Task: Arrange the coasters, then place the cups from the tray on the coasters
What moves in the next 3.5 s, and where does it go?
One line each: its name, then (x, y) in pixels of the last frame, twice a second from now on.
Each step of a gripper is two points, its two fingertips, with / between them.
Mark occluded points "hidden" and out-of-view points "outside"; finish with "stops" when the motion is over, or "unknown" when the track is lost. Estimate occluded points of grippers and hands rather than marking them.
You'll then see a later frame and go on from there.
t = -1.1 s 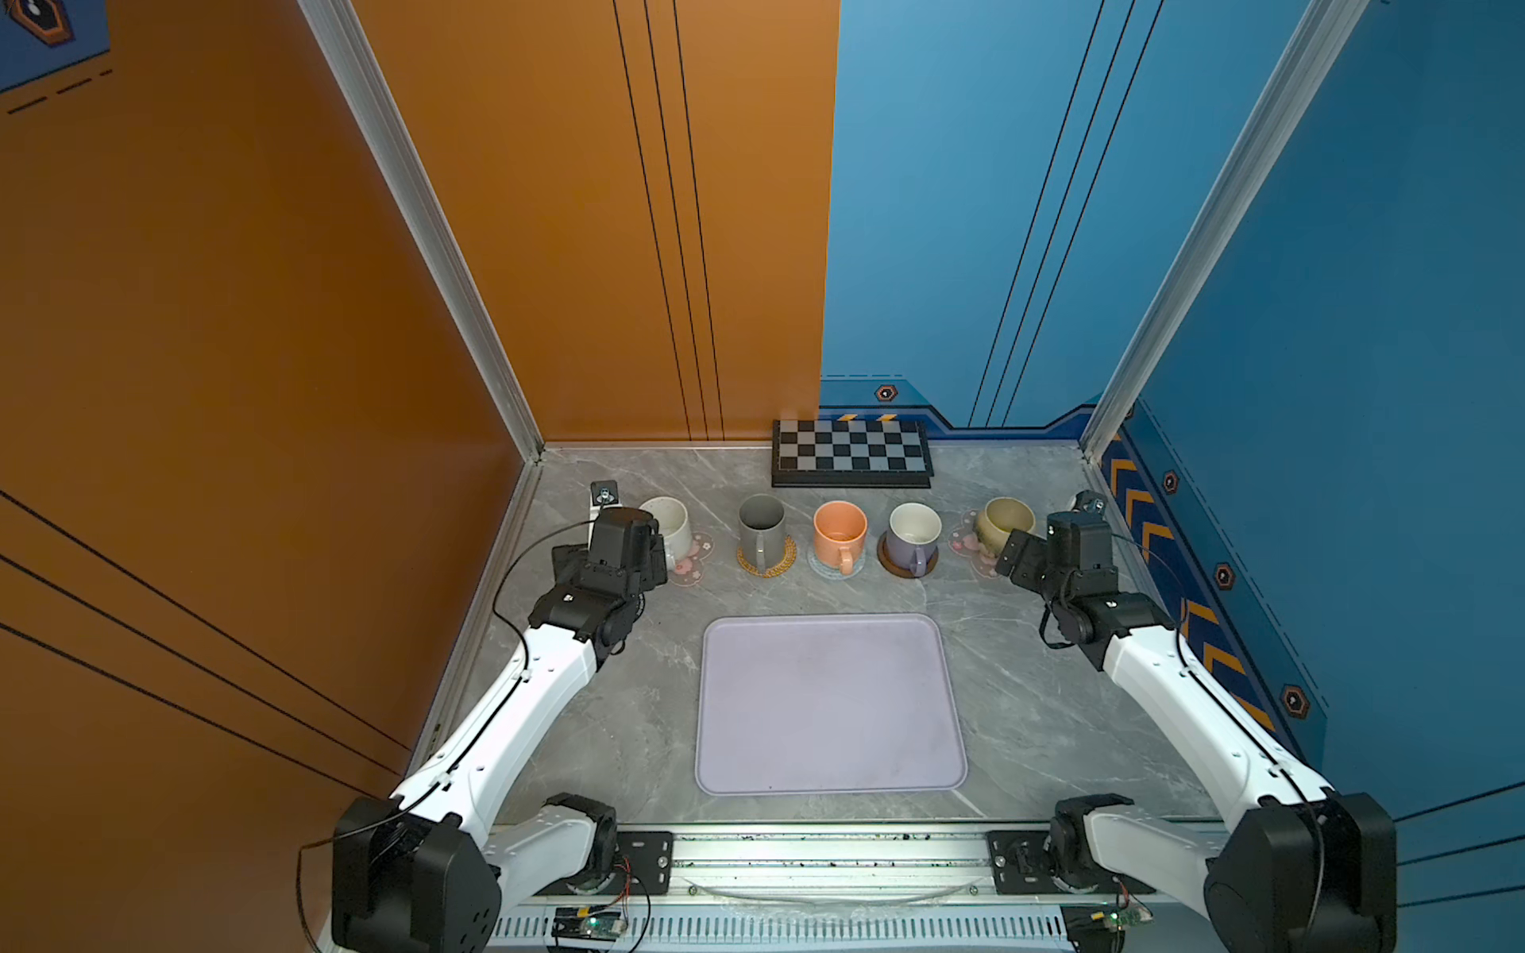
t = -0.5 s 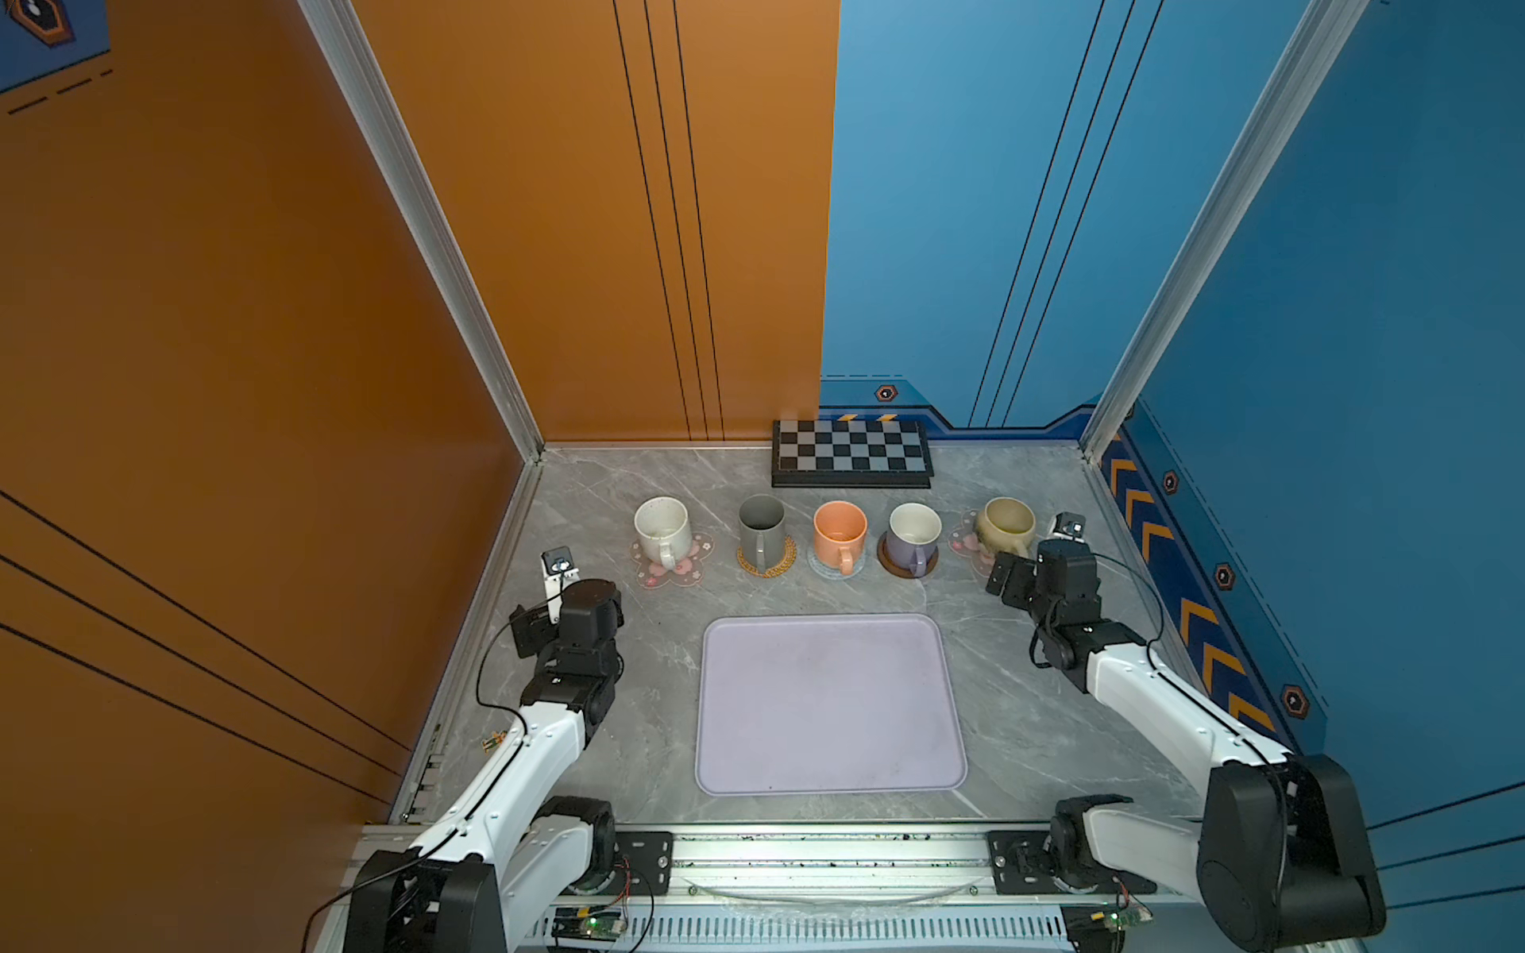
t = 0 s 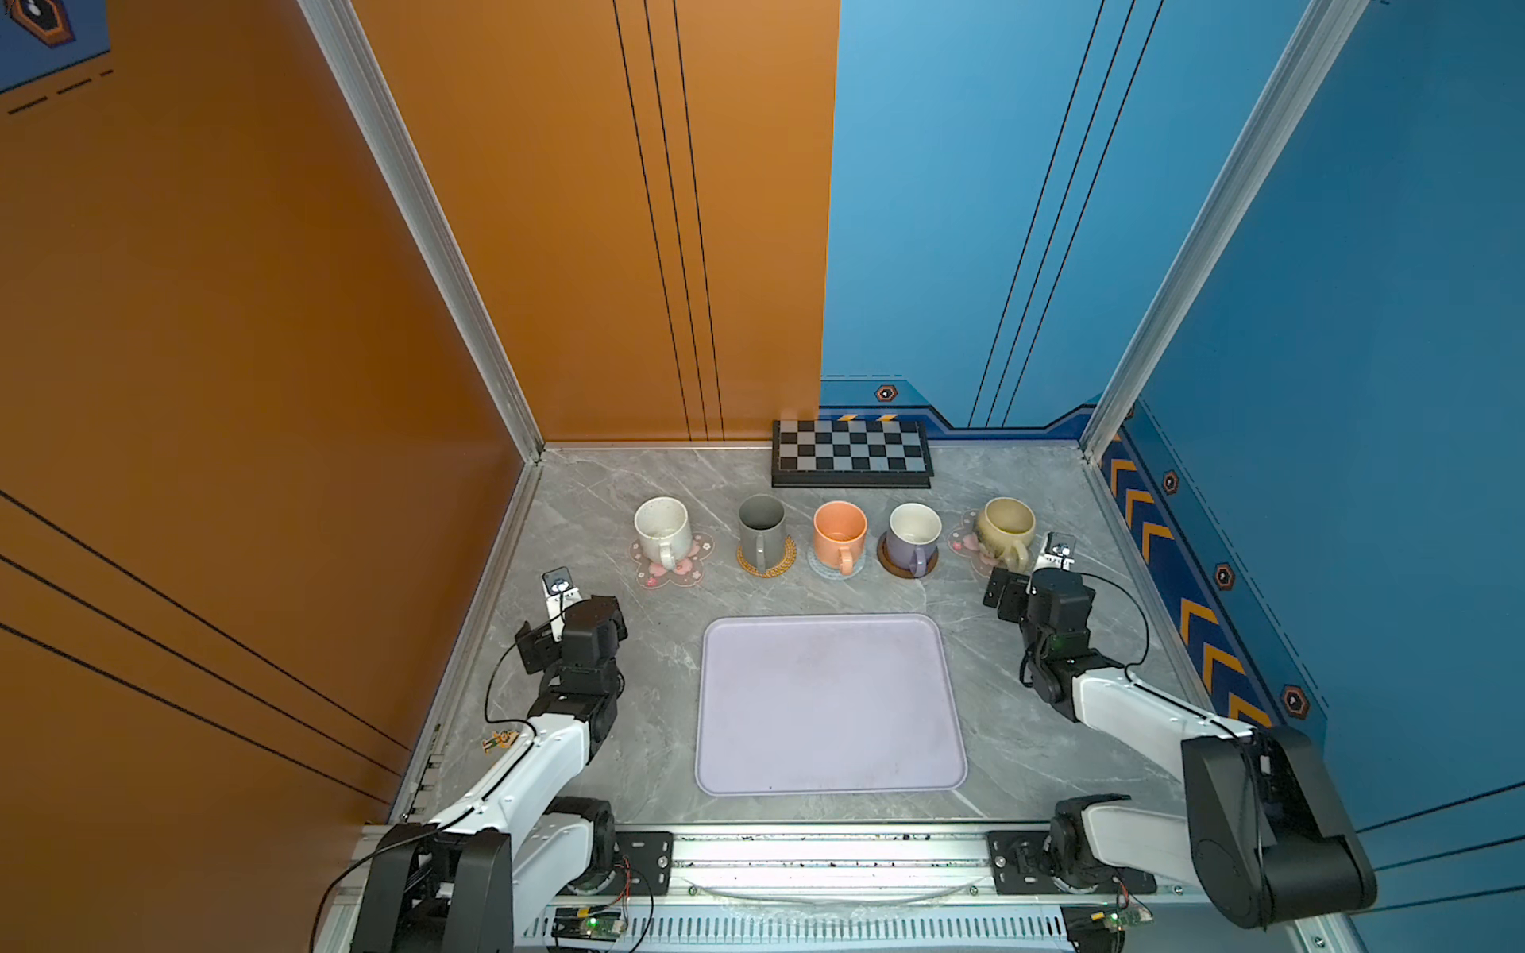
robot's left gripper: (530, 624)/(591, 600) (545, 613)/(606, 593) (582, 586)/(641, 579) (599, 584)/(657, 583) (583, 577)/(640, 569) stops

